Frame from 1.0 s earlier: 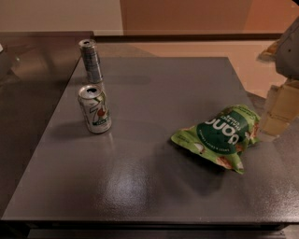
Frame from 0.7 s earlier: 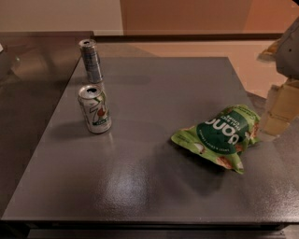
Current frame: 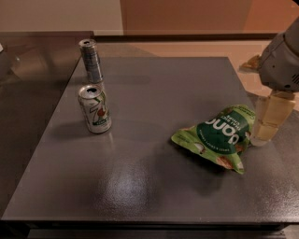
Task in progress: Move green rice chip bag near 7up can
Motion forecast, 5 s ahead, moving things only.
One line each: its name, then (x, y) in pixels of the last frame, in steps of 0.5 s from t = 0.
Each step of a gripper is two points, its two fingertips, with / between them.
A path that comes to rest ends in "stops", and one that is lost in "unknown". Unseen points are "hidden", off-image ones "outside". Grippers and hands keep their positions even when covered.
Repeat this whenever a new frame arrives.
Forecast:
green rice chip bag: (221, 136) (221, 136) (221, 136) (222, 136) (221, 137) (216, 135) (205, 125) (184, 123) (164, 128) (151, 131) (140, 134)
robot gripper: (240, 69)/(256, 144) (223, 79)/(258, 148) (214, 90)/(263, 156) (215, 105)/(263, 162) (218, 115)/(252, 158) (217, 117)/(241, 151) (208, 105)/(225, 139) (187, 103)/(204, 136) (165, 108)/(184, 139) (150, 111)/(170, 141) (138, 113)/(159, 142)

